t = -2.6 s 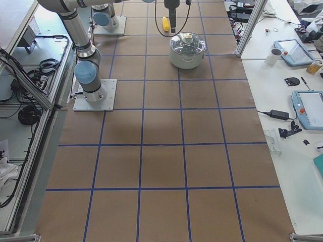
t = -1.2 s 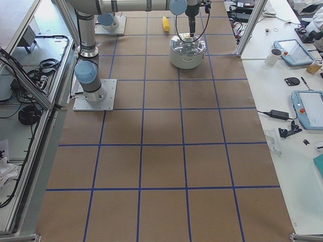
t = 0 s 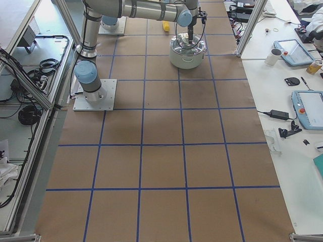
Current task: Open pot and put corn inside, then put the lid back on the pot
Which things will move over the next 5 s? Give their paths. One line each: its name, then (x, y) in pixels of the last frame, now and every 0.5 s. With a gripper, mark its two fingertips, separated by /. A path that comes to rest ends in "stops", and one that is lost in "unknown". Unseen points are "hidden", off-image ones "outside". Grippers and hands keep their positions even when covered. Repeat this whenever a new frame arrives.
glass pot lid: (188, 44) (188, 44) (188, 44) (188, 44) (188, 41) (189, 36) (183, 38) (176, 41) (169, 44) stops
yellow corn cob: (166, 24) (166, 24) (166, 24) (166, 24) (166, 24) (166, 24) (169, 22) (173, 19) (178, 16) (185, 14) (189, 24)
robot's left gripper: (162, 11)/(173, 13) (163, 20)/(173, 21) (163, 24)/(172, 25) (162, 24)/(171, 25) (161, 24)/(170, 25) (160, 25)/(169, 26) (162, 28)/(166, 29) (165, 26)/(168, 27) (174, 20)/(178, 20) (182, 13)/(186, 14) (186, 25)/(190, 25)
robot's right gripper: (190, 37)/(190, 45) (190, 37)/(190, 45) (190, 38)/(191, 45) (191, 39)/(191, 44) (191, 39)/(191, 43) (192, 31)/(192, 36) (185, 31)/(186, 36) (173, 36)/(174, 41) stops

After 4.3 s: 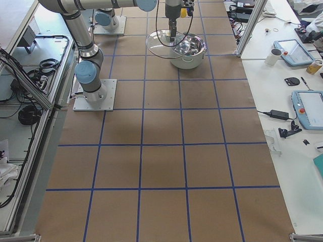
glass pot lid: (168, 44) (168, 44) (168, 44) (168, 44) (168, 44) (168, 44) (169, 44) (177, 40) (184, 37) (189, 36) (188, 38)
yellow corn cob: (183, 10) (187, 20) (191, 28) (191, 34) (192, 40) (191, 45) (189, 49) stops
robot's left gripper: (180, 14)/(184, 14) (184, 19)/(188, 19) (189, 32)/(194, 32) (190, 41)/(194, 40) (189, 42)/(193, 42) (187, 44)/(194, 43) (184, 38)/(197, 37) (182, 9)/(195, 8) outside outside outside
robot's right gripper: (172, 37)/(173, 42) (172, 37)/(173, 42) (172, 37)/(173, 42) (172, 37)/(173, 42) (172, 37)/(173, 42) (172, 37)/(173, 42) (172, 37)/(173, 42) (175, 36)/(176, 41) (186, 31)/(187, 36) (193, 30)/(193, 35) (191, 34)/(192, 38)

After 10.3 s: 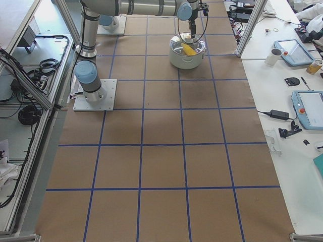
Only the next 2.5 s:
robot's right gripper: (191, 32)/(193, 40) (190, 28)/(191, 36) (181, 28)/(182, 37) stops

